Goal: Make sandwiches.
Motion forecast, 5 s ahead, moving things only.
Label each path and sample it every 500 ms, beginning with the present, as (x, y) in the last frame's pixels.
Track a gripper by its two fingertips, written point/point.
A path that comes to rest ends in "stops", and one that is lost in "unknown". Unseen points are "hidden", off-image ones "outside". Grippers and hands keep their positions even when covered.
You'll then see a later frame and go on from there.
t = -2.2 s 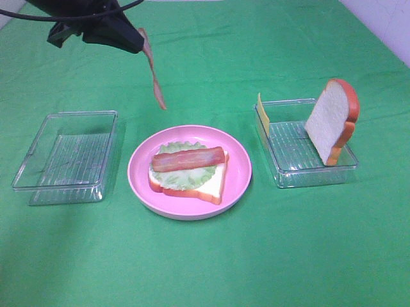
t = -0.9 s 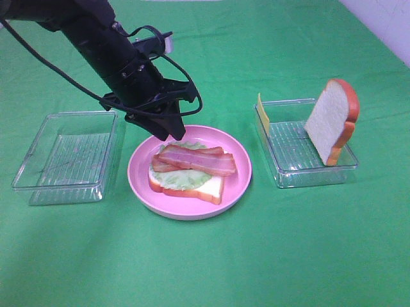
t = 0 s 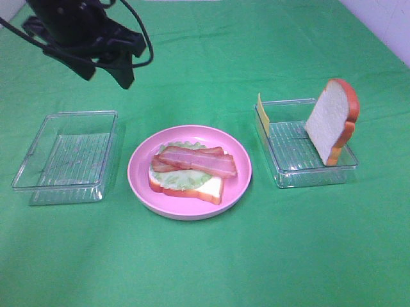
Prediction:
left gripper: (126, 88)/(88, 80) (53, 29)/(8, 14) outside outside outside outside outside outside outside outside outside
right gripper: outside outside outside outside outside outside outside (257, 79)/(300, 73) (236, 75)/(275, 75) (235, 93)/(271, 95) (238, 109)/(270, 111)

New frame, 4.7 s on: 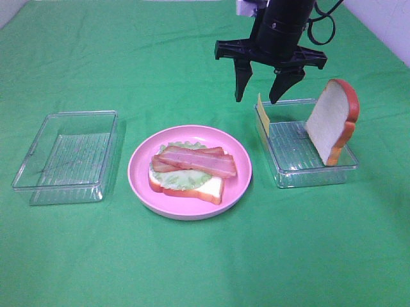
yellow cheese slice: (263, 119) (263, 119) (263, 119) (263, 119) (263, 119) (263, 119) (263, 120) (263, 105) (240, 87) (195, 104) (176, 139)
right gripper: (238, 102)/(273, 104) (237, 113)/(269, 114) (245, 122)/(268, 121) (244, 114)/(267, 115) (242, 103)/(271, 103) (242, 116)/(271, 114) (253, 119)/(264, 118) (260, 102)/(265, 101) (242, 81)/(247, 80) (198, 94)/(204, 95) (181, 128)/(186, 130)

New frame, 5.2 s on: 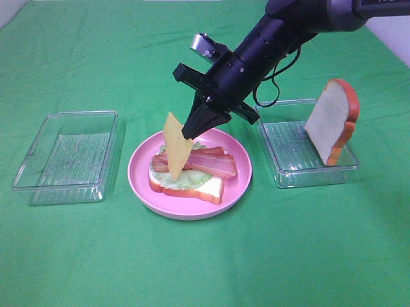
yellow cheese slice: (177, 146) (194, 157) (196, 163) stops
white bread slice: (332, 122) (332, 122) (332, 122) (332, 122) (332, 122) (332, 122) (333, 115) (303, 93) (229, 99) (191, 128) (176, 147)
right gripper: (186, 137)/(191, 138) (192, 138)/(217, 145) (233, 98)/(269, 98) (293, 73)/(343, 61) (321, 78)/(374, 73) (321, 103)/(365, 101) (333, 105)/(357, 99) (312, 82)/(332, 79) (242, 86)/(262, 91) (203, 119)/(222, 126) (186, 141)/(206, 150)

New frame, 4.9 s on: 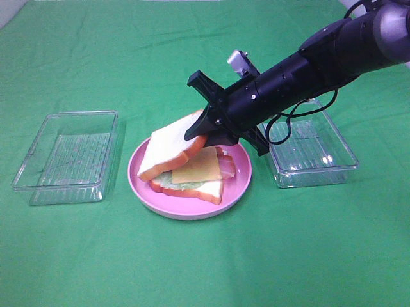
white bread slice: (174, 146) (183, 153) stops
right gripper: (186, 139)/(203, 147) (188, 148)/(224, 166) (229, 159)/(271, 164) outside outside outside outside outside outside outside outside

